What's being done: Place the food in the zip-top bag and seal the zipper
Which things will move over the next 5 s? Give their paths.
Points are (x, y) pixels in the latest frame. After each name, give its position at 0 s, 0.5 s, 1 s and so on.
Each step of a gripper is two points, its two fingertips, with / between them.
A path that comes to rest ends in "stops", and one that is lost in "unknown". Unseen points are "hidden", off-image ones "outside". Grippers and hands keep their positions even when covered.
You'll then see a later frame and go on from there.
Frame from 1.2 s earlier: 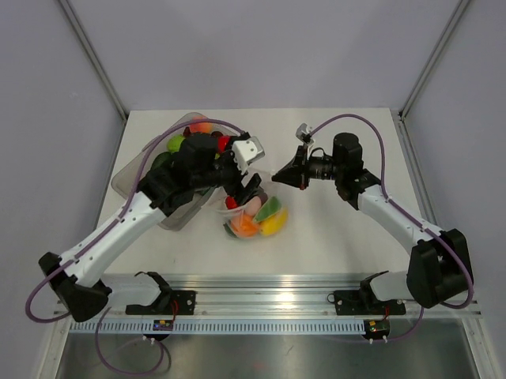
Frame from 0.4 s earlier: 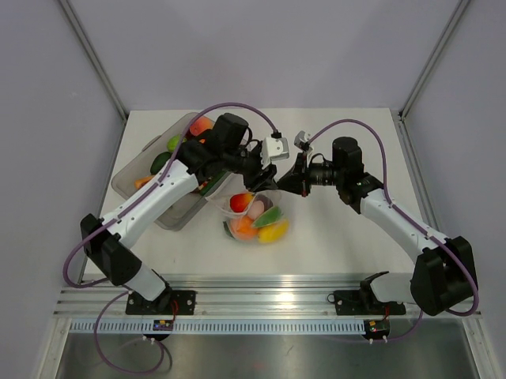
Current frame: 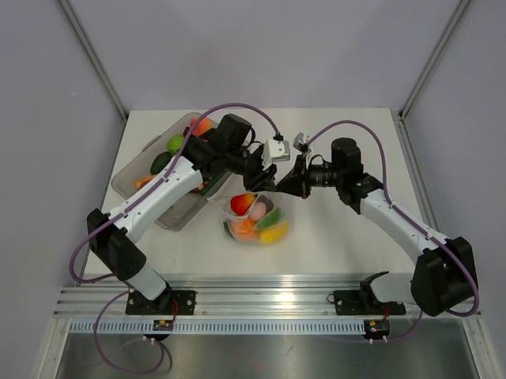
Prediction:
clear zip-top bag of toy food: (254, 216) (254, 217) (256, 216) (263, 211) (269, 206) (274, 205) (274, 204) (282, 196) (295, 160) (294, 142) (290, 146)
robot's left gripper: (275, 182)/(276, 189) (276, 184)/(276, 186) (273, 189)/(273, 190) (266, 186)/(266, 187) (256, 187)/(257, 188) (241, 198)/(242, 199) (230, 201)/(230, 202) (234, 193)/(235, 194) (262, 133)/(263, 134) (249, 143)/(267, 156) (217, 166)/(240, 179)
robot's right gripper: (274, 188)/(274, 188) (275, 187)/(275, 187) (279, 188)/(279, 188) (291, 177)/(291, 177) (298, 171)/(298, 171) (306, 168)/(306, 168) (312, 165)/(312, 165) (319, 165)/(319, 165) (347, 127)/(347, 127) (340, 149)/(366, 151) (344, 165)/(371, 175)

